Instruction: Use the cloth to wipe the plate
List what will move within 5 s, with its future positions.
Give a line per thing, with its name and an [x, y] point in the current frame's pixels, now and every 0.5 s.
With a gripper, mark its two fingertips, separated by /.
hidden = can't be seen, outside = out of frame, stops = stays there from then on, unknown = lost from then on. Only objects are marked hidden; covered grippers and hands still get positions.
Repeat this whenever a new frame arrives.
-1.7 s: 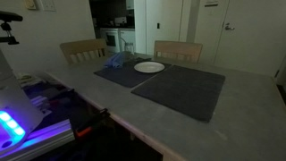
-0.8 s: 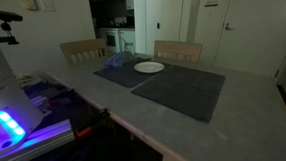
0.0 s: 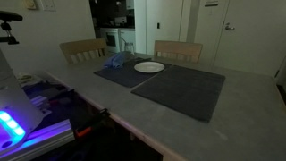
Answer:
gripper: [117, 12]/[101, 10] [116, 25]/[102, 23] [116, 32]/[102, 30] [114, 39]/[102, 37] [114, 40]/[102, 38] [120, 47]/[109, 45] [122, 54]/[113, 51] [122, 57]/[113, 54] [121, 59]/[115, 56] [118, 60]/[116, 59] [117, 57]/[116, 56]

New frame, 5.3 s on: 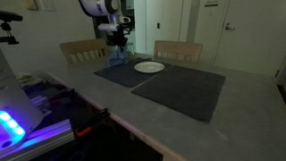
blue cloth: [118, 57] [133, 53] [149, 49] [159, 49] [148, 62] [146, 63] [145, 63] [142, 64] [139, 64] stops
gripper: [122, 51]/[121, 51] [138, 46]/[137, 46] [154, 38]/[153, 39] [160, 41]/[159, 42] [149, 57]/[148, 58] [148, 59]/[147, 59] [146, 60]/[145, 60] [141, 62]/[141, 62] [138, 63]/[137, 63] stops

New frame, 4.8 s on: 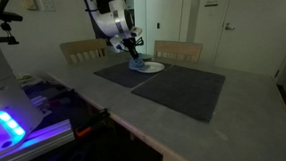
blue cloth: [137, 63] [141, 62] [142, 63] [148, 65] [151, 66] [154, 67] [152, 67] [149, 67] [145, 66] [144, 66] [142, 67]
gripper: [136, 62]/[135, 61] [141, 60]/[141, 59] [144, 64]/[143, 64] [149, 64]/[149, 64] [153, 65]/[153, 65] [155, 66]/[155, 66] [153, 67]/[153, 67] [150, 67]/[150, 67] [146, 66]/[146, 66] stops

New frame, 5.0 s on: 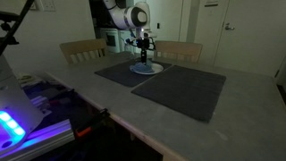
blue cloth: [142, 67] [151, 67] [150, 67] [144, 66] [141, 65] [148, 66] [153, 66] [151, 66] [146, 65] [144, 65] [144, 65]
gripper: [145, 68]/[145, 67] [154, 69]/[154, 68] [155, 68]/[155, 68] [148, 66]/[149, 66] [144, 65]/[145, 65] [151, 66]/[151, 65] [157, 66]/[157, 66] [156, 67]/[156, 66] [151, 66]/[151, 65] [145, 65]/[146, 64] [147, 66]/[148, 65]

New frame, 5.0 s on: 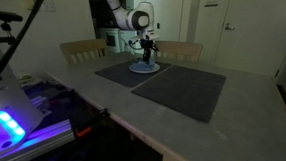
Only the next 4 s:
blue cloth: [144, 65] [143, 65] [143, 64] [142, 63] [132, 58] [121, 57] [116, 61] stops
gripper: [147, 66]/[148, 65] [152, 67]/[152, 66] [150, 66]/[151, 66] [145, 62]/[145, 61] [137, 54]/[137, 53] [123, 51]/[123, 50] [120, 59]/[120, 58] [118, 63]/[118, 62] [124, 59]/[122, 54]

